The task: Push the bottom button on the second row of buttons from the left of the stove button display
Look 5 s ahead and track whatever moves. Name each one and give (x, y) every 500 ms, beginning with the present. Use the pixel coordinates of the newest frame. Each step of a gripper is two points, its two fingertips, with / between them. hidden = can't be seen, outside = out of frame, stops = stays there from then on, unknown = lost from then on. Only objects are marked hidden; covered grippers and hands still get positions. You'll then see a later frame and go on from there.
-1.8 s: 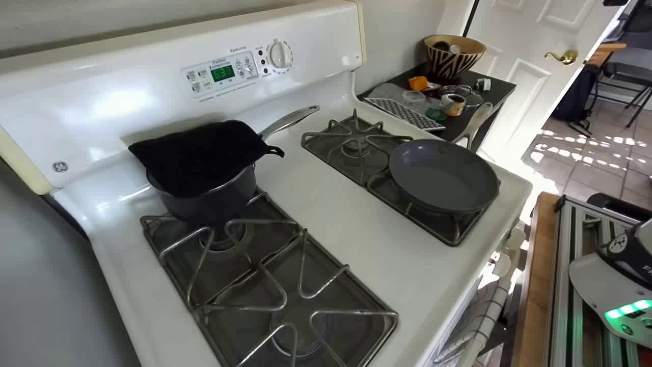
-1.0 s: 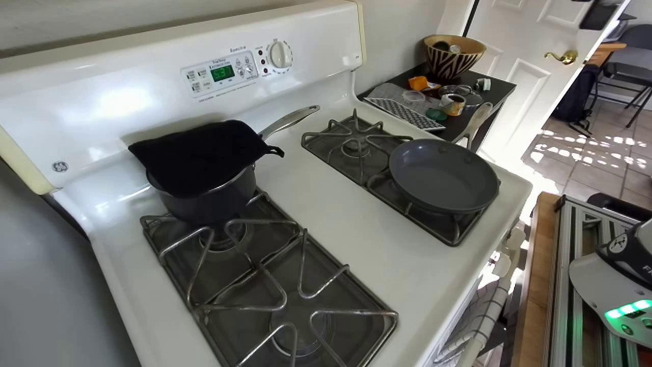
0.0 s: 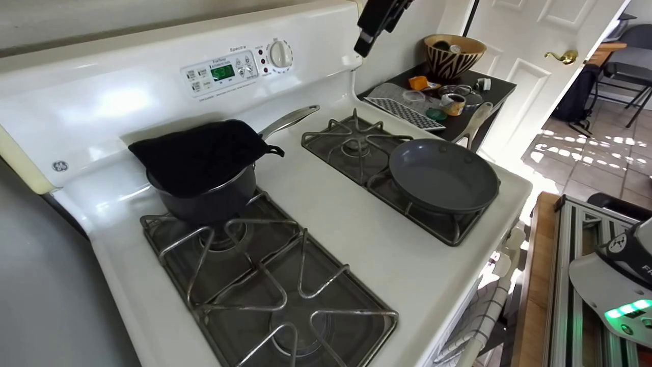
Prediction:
gripper: (385, 29)/(362, 53) (361, 34)/(336, 58) (356, 31)/(330, 54) (313, 38)/(284, 59) (281, 51)/(261, 64) (245, 77)/(245, 77) (229, 89)/(229, 89) (227, 86)/(227, 86) (223, 84)/(223, 84) (219, 87)/(219, 87) (214, 85)/(214, 85)

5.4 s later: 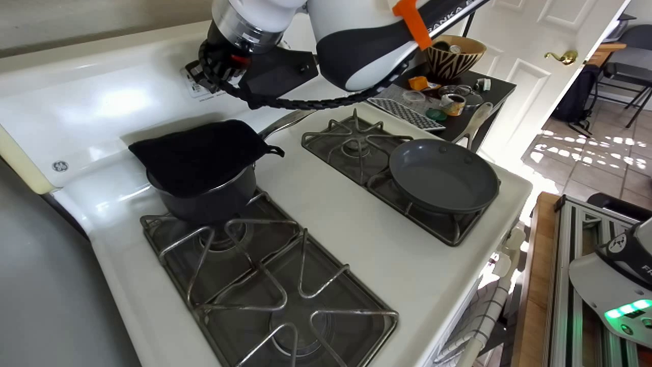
gripper: (212, 87)/(212, 87) (212, 91)/(212, 91) (209, 87)/(209, 87) (209, 88)/(209, 88) (209, 87)/(209, 87) (209, 87)/(209, 87) (209, 87)/(209, 87) (211, 85)/(195, 91) (238, 65)/(198, 80) (251, 53)/(208, 68) (259, 52)/(215, 67)

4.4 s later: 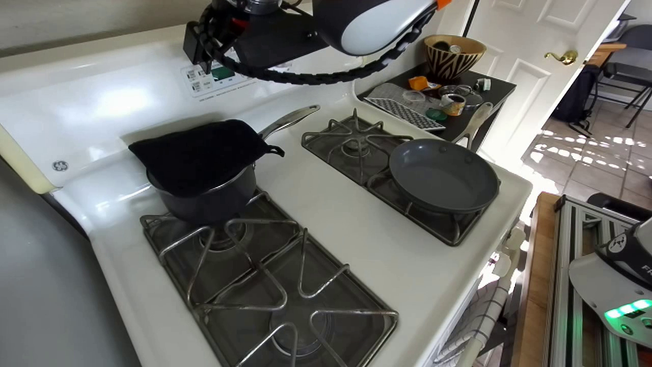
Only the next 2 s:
gripper: (248, 54)/(206, 69) (258, 53)/(214, 67) (265, 50)/(220, 64) (275, 46)/(228, 63) (270, 35)/(218, 55)

